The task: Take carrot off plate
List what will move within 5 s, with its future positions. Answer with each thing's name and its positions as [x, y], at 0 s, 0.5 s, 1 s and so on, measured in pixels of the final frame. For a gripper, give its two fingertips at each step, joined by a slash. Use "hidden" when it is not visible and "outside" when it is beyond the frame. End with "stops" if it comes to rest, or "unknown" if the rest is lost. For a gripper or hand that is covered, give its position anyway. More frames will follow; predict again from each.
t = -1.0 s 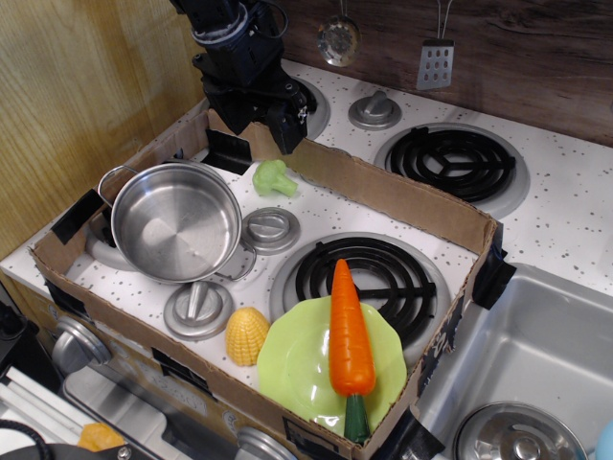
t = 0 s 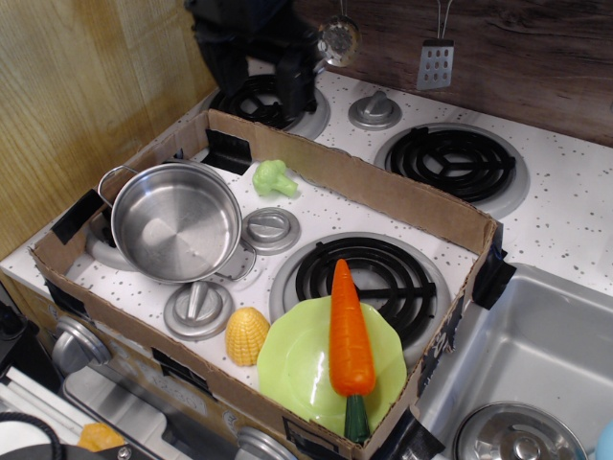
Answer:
orange toy carrot: [351, 351] [351, 351] [351, 351] [350, 351] [345, 352] [345, 352] [347, 332] [263, 257] [188, 204] [176, 223] [164, 247]
black robot gripper: [231, 93]/[295, 116] [268, 190]/[354, 189] [323, 293]/[420, 276] [314, 328]/[405, 318] [284, 350]/[373, 340] [303, 359]/[372, 350] [314, 345]/[375, 333] [236, 261]/[296, 266] [171, 199]/[218, 224] [170, 222]/[197, 252] [170, 238]/[183, 283]

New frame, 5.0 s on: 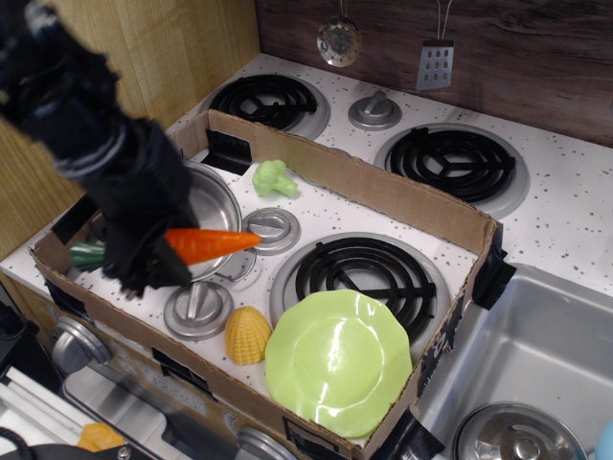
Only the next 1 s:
orange toy carrot: [164, 247] [141, 260] [136, 262]
black robot gripper: [170, 238]/[183, 283] [171, 242]/[161, 294] [172, 242]/[157, 293]

